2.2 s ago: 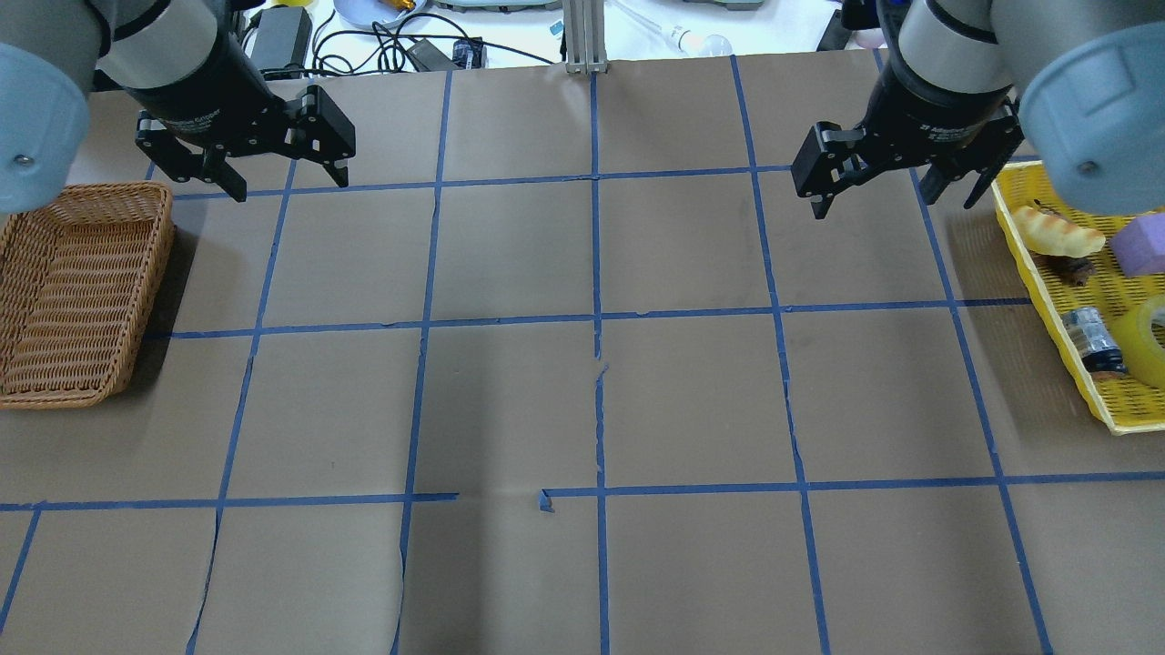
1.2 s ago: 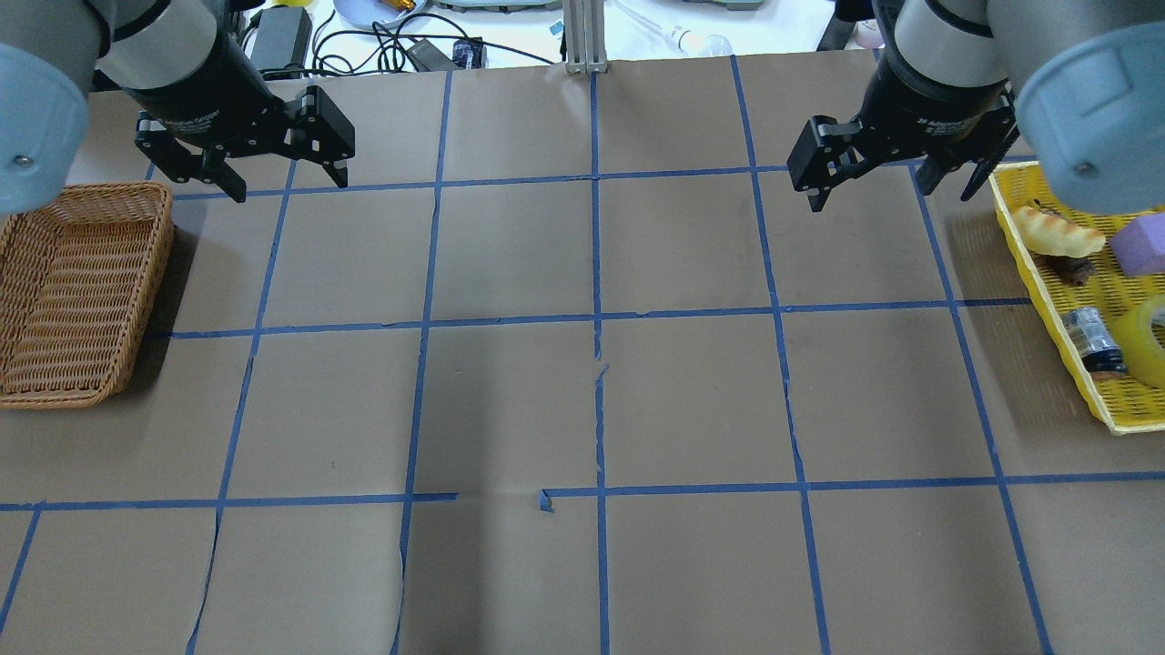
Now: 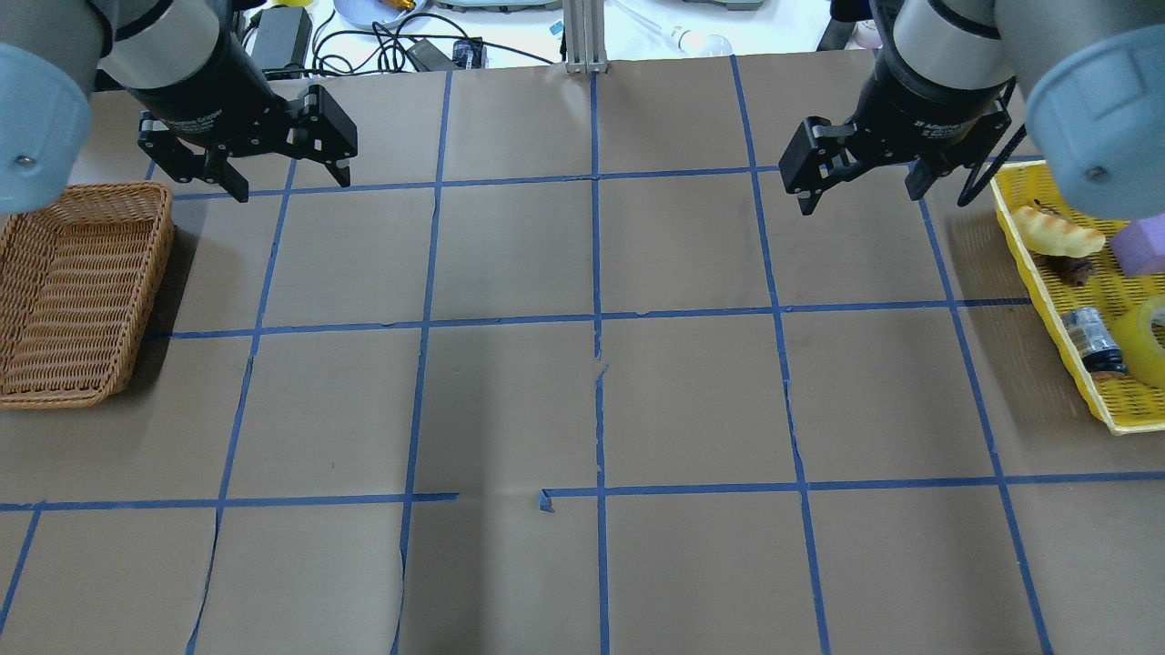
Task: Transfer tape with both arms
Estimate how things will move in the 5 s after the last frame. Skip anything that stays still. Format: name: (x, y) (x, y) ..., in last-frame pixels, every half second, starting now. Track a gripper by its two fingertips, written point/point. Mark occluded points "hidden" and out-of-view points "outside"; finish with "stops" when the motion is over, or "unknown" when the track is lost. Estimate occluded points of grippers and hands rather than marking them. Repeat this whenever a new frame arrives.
robot's right gripper: (807, 206)/(906, 193) (807, 207)/(906, 194) (807, 207)/(906, 194) (809, 210)/(907, 197) (886, 200)/(982, 193) (1058, 221)/(1139, 199) outside (1155, 336)/outside (1144, 371)/outside (1152, 383)/outside (1151, 381)/outside

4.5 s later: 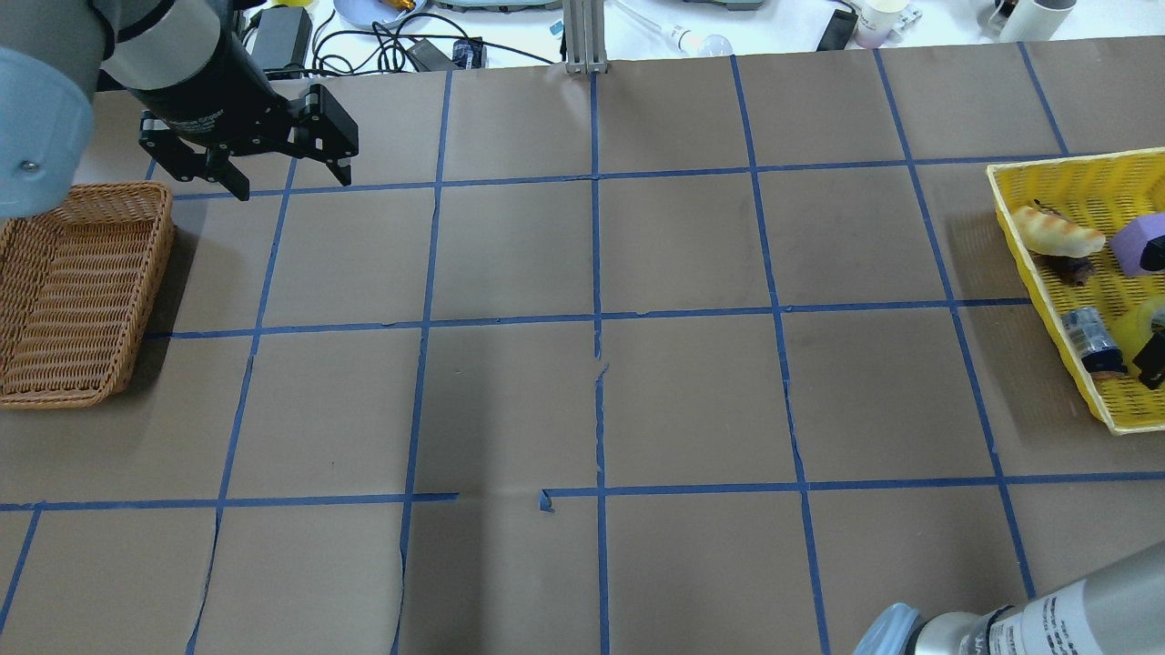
yellow tape roll: (1158, 342) (1158, 342) (1158, 342) (1157, 342) (1156, 343) (1160, 341) (1163, 318) (1136, 276) (899, 226) (722, 241) (656, 254)
robot's right gripper: (1152, 383)/outside (1151, 381)/outside (1144, 384)/outside (1142, 375)/outside (1127, 366)/outside (1149, 362)/(1163, 355) outside (1137, 284)/(1154, 280) (847, 218)/(865, 218) (670, 230)/(685, 234) (584, 235)/(597, 241)

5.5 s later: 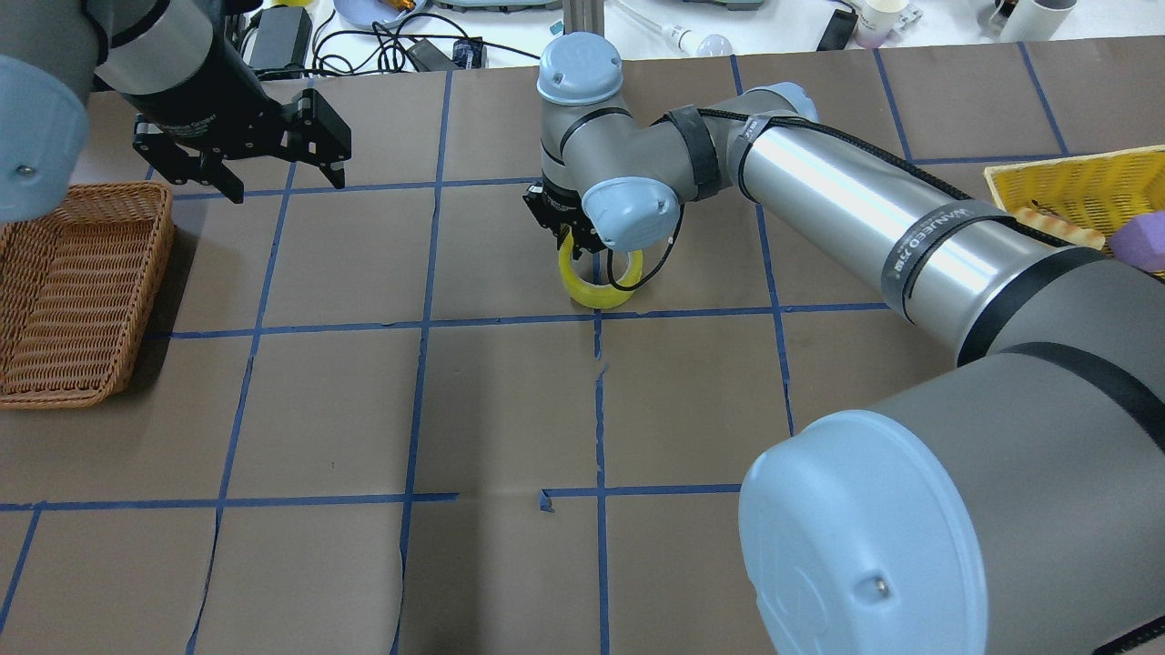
yellow tape roll: (601, 267) (600, 271) (599, 275) (599, 275) (599, 275) (599, 275) (600, 275) (562, 247) (421, 213) (201, 217) (80, 249)
robot's left gripper: (245, 195)/(337, 180) (246, 198)/(338, 183) (267, 202)/(357, 187) (394, 212)/(477, 203) (496, 247)/(565, 240) (521, 265)/(582, 258) (545, 277)/(587, 270) (550, 262)/(564, 259) (395, 201)/(410, 199) (161, 215)/(176, 215) (8, 243)/(21, 246)
robot's right gripper: (565, 248)/(578, 254) (554, 235)/(598, 258) (652, 151)/(723, 172) (804, 141)/(895, 142) (805, 170)/(902, 166) (795, 180)/(892, 174) (801, 187)/(896, 171) (808, 187)/(901, 170) (806, 186)/(902, 179) stops

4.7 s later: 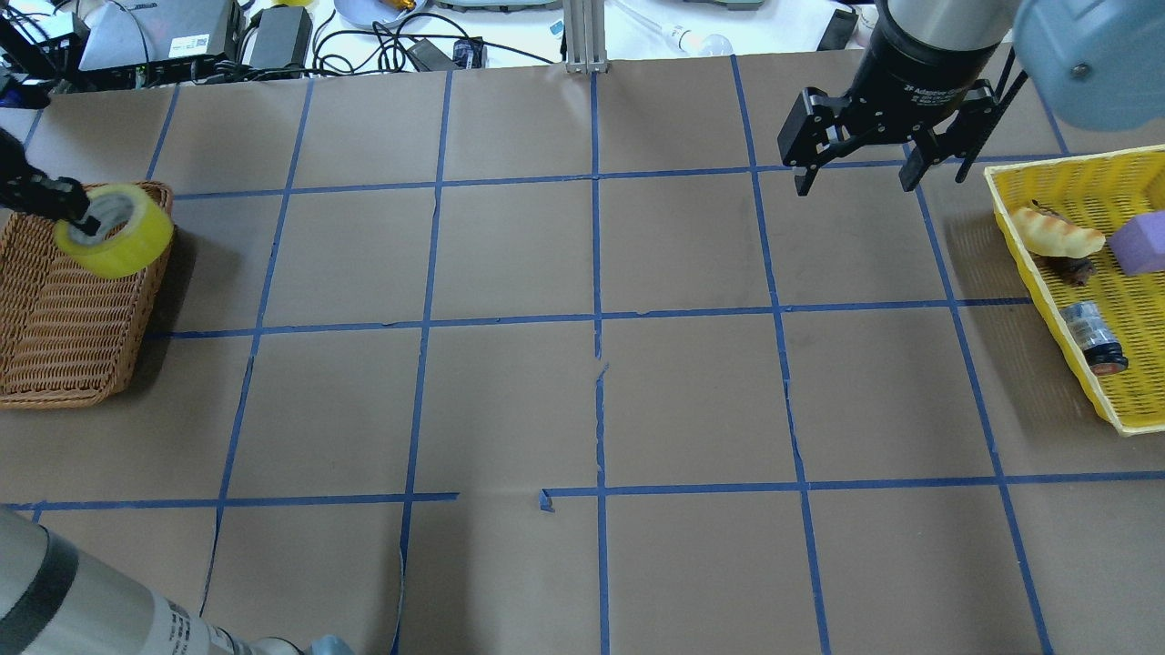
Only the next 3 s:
yellow tape roll: (115, 231) (60, 259) (63, 267) (73, 272) (83, 278) stops
robot's left gripper: (80, 227)/(94, 229) (15, 251)/(28, 254) (42, 251)/(62, 255) (31, 166)/(89, 174) (145, 152)/(228, 151) (271, 189)/(363, 186) (243, 185)/(339, 179)

